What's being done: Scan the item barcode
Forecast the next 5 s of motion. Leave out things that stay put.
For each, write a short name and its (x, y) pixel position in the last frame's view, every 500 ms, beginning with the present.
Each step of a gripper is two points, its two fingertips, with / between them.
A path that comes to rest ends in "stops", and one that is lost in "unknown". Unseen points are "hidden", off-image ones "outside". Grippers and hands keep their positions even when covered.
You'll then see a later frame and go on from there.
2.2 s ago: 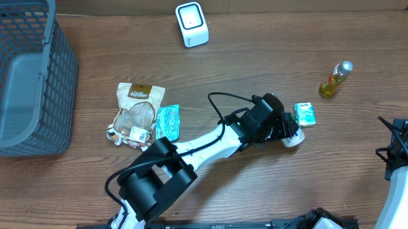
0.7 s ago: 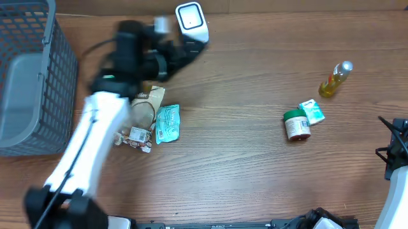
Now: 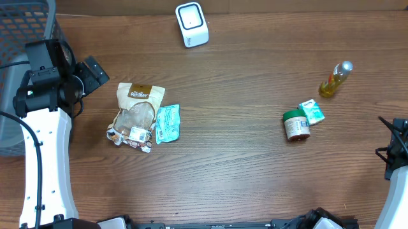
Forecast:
teal wipes packet: (168, 123) (168, 123) (168, 123) (168, 123) (168, 123) (168, 123) (168, 123) (167, 124) (168, 127) (178, 132) (178, 132)
robot's right gripper: (407, 132)/(401, 169) (407, 132)/(401, 169) (407, 126)/(401, 163) (356, 119)/(362, 138) (257, 114)/(274, 121) (172, 127)/(185, 127) (171, 125)/(181, 125) (168, 132)/(175, 132) (179, 134)/(179, 134) (209, 129)/(210, 129) (189, 116)/(191, 116)

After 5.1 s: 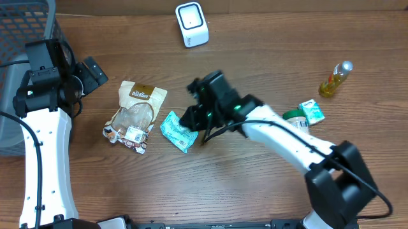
teal wipes packet: (178, 132) (178, 132) (179, 130) (182, 128) stops
robot's right gripper: (183, 123)/(184, 123) (178, 138)/(179, 138) (184, 138)/(184, 138) (183, 130)/(183, 130) (173, 113)/(175, 113) (173, 116)/(174, 116) (174, 112)/(175, 112) (191, 124)/(192, 124) (196, 124)/(197, 124) (193, 114)/(193, 114) (189, 138)/(189, 138)

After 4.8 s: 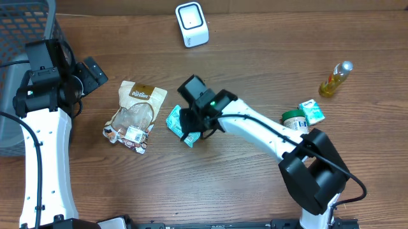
robot's right gripper: (187, 127)/(188, 127) (190, 139)/(190, 139) (187, 123)/(189, 123) (205, 107)/(207, 107) (208, 114)/(212, 115) (199, 130)/(203, 131) (196, 128)/(201, 129) (199, 120)/(201, 120) (202, 109)/(202, 109) (203, 105)/(203, 105) (198, 123)/(198, 123)

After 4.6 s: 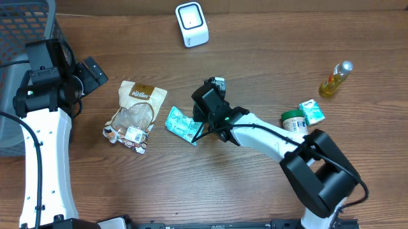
teal wipes packet: (184, 126) (180, 126) (176, 127) (175, 127) (175, 127) (175, 127) (175, 127) (175, 127) (173, 127) (179, 126) (187, 124)
robot's right gripper: (203, 106)/(203, 106) (195, 131)/(195, 131) (176, 153)/(180, 153) (177, 145)/(186, 145) (186, 117)/(206, 118) (185, 117)/(205, 118) (187, 121)/(199, 122) (187, 121)/(197, 121) (183, 120)/(194, 121) (185, 121)/(192, 122) (194, 121)/(195, 121)

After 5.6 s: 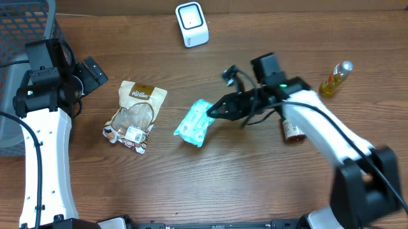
teal wipes packet: (196, 122) (204, 128) (208, 130) (209, 128) (209, 125) (213, 100) hidden hidden hidden (192, 21) (191, 24)
robot's right gripper: (211, 113)/(211, 113) (223, 119)/(223, 119) (227, 121)/(227, 121) (228, 121)/(228, 121) (228, 120)/(228, 120) (224, 102)/(224, 102) (230, 44)/(230, 44) (209, 30)/(209, 30) (202, 19)/(202, 19) (198, 19)/(198, 19) (192, 29)/(192, 29)

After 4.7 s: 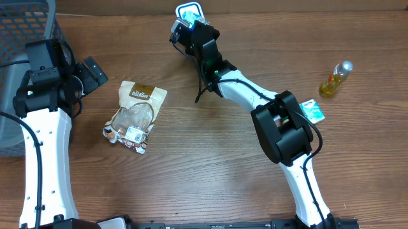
teal wipes packet: (192, 21) (190, 25) (191, 26) (193, 31) (207, 72) (226, 120) (228, 123) (228, 123) (227, 123) (238, 126) (258, 132)
robot's right gripper: (197, 25)/(197, 25) (189, 34)/(189, 34) (188, 35)/(188, 35) (194, 33)/(194, 33) (218, 72)/(218, 72) (231, 111)/(244, 108) (213, 103)/(241, 104) (193, 117)/(193, 117) (195, 123)/(195, 123) (213, 122)/(213, 122) (243, 124)/(243, 124)

